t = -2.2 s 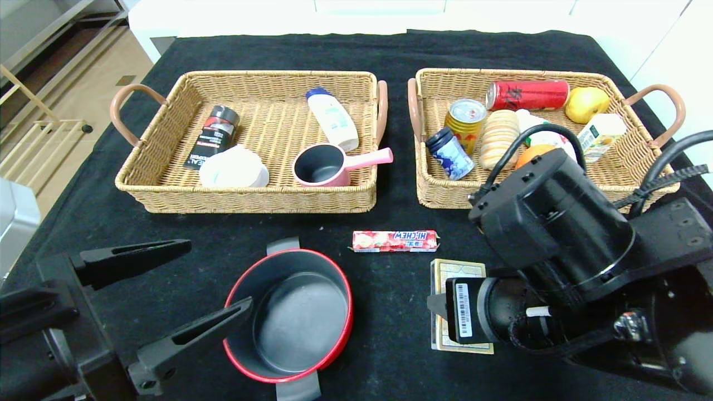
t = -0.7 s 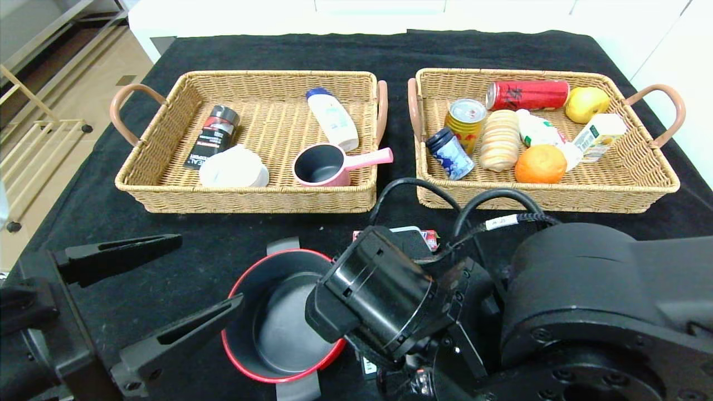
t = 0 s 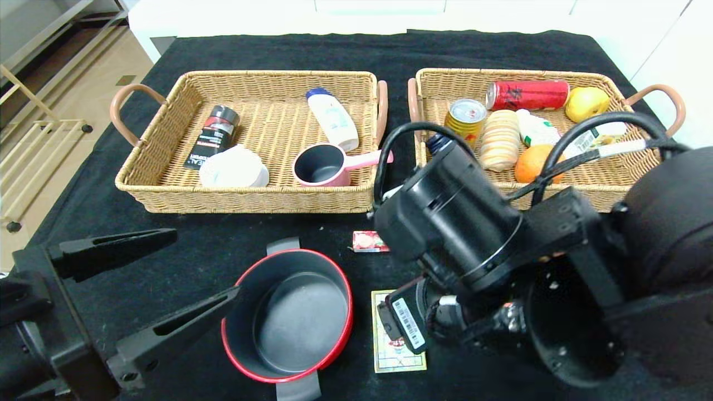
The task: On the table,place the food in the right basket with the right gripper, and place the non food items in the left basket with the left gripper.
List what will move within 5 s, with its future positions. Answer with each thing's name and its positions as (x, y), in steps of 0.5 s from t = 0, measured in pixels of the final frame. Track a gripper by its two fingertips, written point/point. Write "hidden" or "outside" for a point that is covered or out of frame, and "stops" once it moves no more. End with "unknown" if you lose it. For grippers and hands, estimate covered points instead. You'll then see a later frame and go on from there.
left gripper: (177, 233)/(239, 290) (177, 233)/(241, 288) (169, 228)/(233, 283) (157, 220)/(222, 277) (141, 211)/(206, 272) (141, 213)/(205, 273) (144, 215)/(207, 275) stops
right gripper: (377, 309)/(435, 286) (394, 273)/(438, 227) (388, 267)/(422, 220) (380, 263)/(406, 218) (371, 260)/(393, 217) (370, 260)/(390, 217) (371, 262)/(391, 218) (371, 261)/(391, 219) (380, 247)/(389, 227) stops

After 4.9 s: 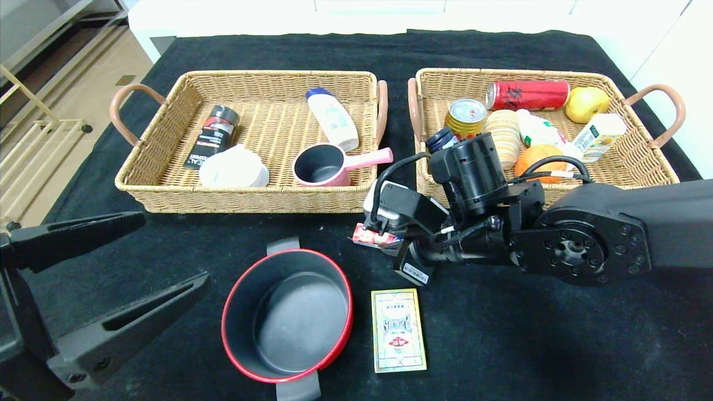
pink Hi-Chew candy pack: (393, 243) (399, 233) (419, 218) (448, 198) (481, 180) (507, 165) (519, 138) (519, 131) (514, 128) (487, 147) (487, 147)
left gripper: (145, 216)/(209, 277) (145, 216)/(208, 279) (136, 212)/(201, 277) (144, 217)/(208, 281) (150, 220)/(214, 284) (154, 223)/(217, 286) (155, 224)/(220, 287) stops
right gripper: (380, 248)/(388, 232) (387, 238)/(395, 221) (407, 224)/(416, 206) (434, 199)/(447, 182) (462, 176)/(480, 162) (489, 158)/(510, 150) (503, 129)/(526, 126) (503, 121)/(527, 121) (502, 114)/(530, 116) (489, 113)/(541, 121) (481, 120)/(537, 126)

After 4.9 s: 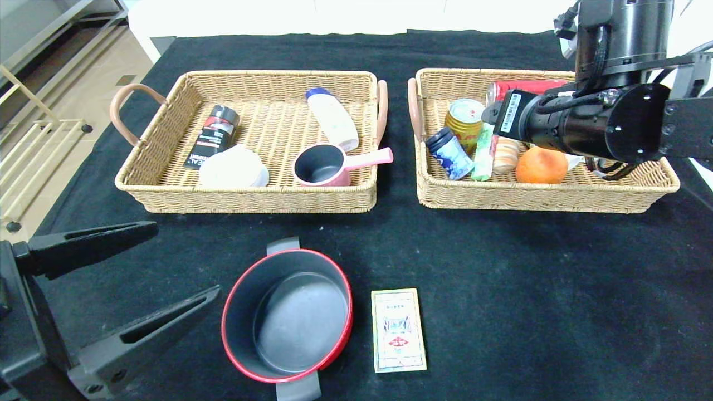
left gripper: (157, 226)/(221, 291) (157, 227)/(221, 292) (151, 231)/(215, 296) (139, 239)/(204, 303) (135, 245)/(201, 304) (121, 240)/(192, 286) (110, 255)/(184, 284) (112, 274)/(187, 286) (145, 258)/(213, 271) (197, 280)/(259, 285) (223, 292)/(279, 292)
right gripper: (481, 115)/(537, 123) (476, 176)/(534, 168) (503, 261)/(542, 286) (570, 293)/(569, 399) (594, 279)/(575, 384) (615, 257)/(591, 336) (624, 249)/(598, 322) (627, 246)/(599, 317) (621, 250)/(593, 320) (612, 252)/(583, 320) (608, 254)/(578, 320)

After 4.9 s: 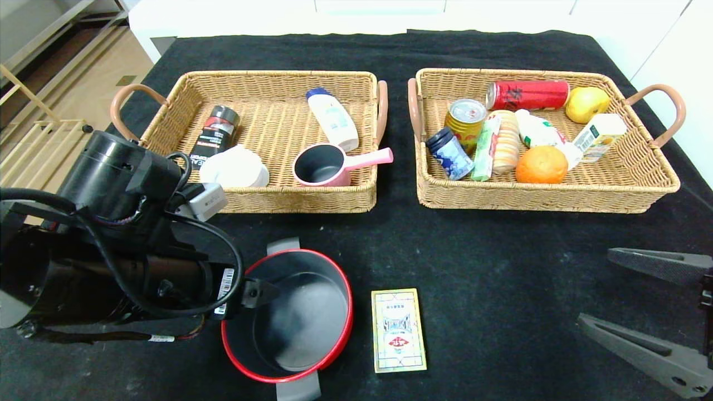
red pot with grey handles: (287, 316) (287, 316) (287, 314) (286, 314) (283, 314) (276, 307) (251, 251) (236, 148) (236, 100) (244, 95) (256, 109)
left gripper: (222, 292)/(278, 292) (232, 296)/(284, 296) (244, 299)/(270, 300) (251, 303)/(258, 304) (247, 303)/(254, 304) (236, 297)/(243, 298) (202, 247)/(208, 248) (189, 154)/(195, 154) (198, 109)/(205, 108) (211, 101)/(218, 100) (223, 109)/(230, 108)

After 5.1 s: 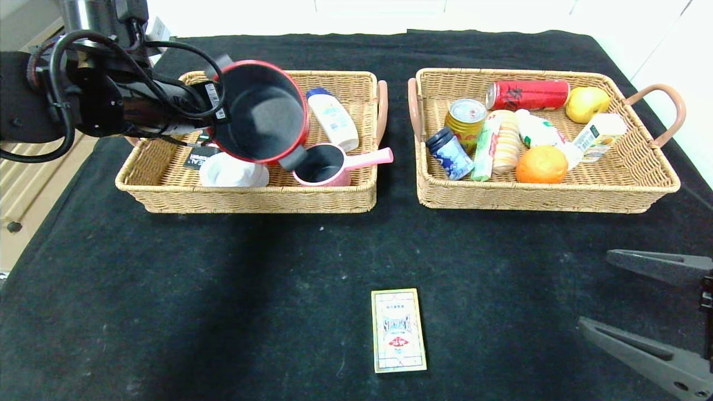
red pot with grey handles: (260, 113) (271, 122) stops
left gripper: (226, 111)/(233, 110) (207, 119)/(241, 108) (202, 122)/(249, 111) (218, 139)/(269, 132) (247, 181)/(307, 183) (298, 227)/(364, 228) (333, 269)/(398, 272) (357, 303)/(422, 309) (360, 311)/(425, 317) (363, 319)/(429, 324) (366, 326)/(430, 330)

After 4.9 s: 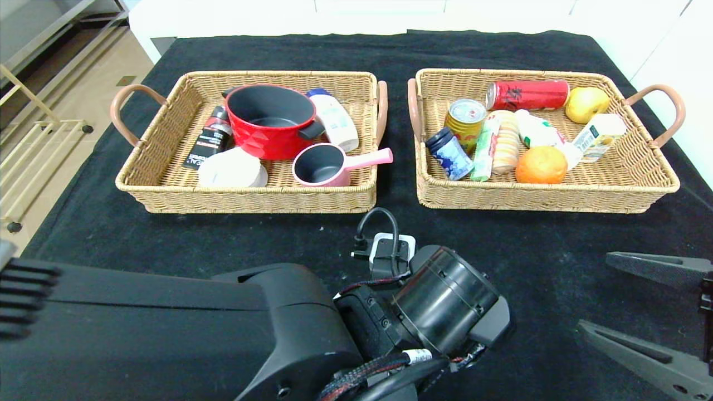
yellow playing card box: hidden hidden hidden hidden hidden (344, 271) (312, 206) (297, 162) (290, 133) (289, 126) (294, 124)
left gripper: (365, 325)/(431, 330) (369, 326)/(428, 330) (372, 327)/(425, 331) (369, 323)/(422, 326) (349, 305)/(403, 306) (318, 271)/(371, 268) (285, 208)/(340, 202) (272, 165)/(324, 158) (265, 137)/(315, 129) (265, 129)/(313, 122) (271, 127)/(319, 120)

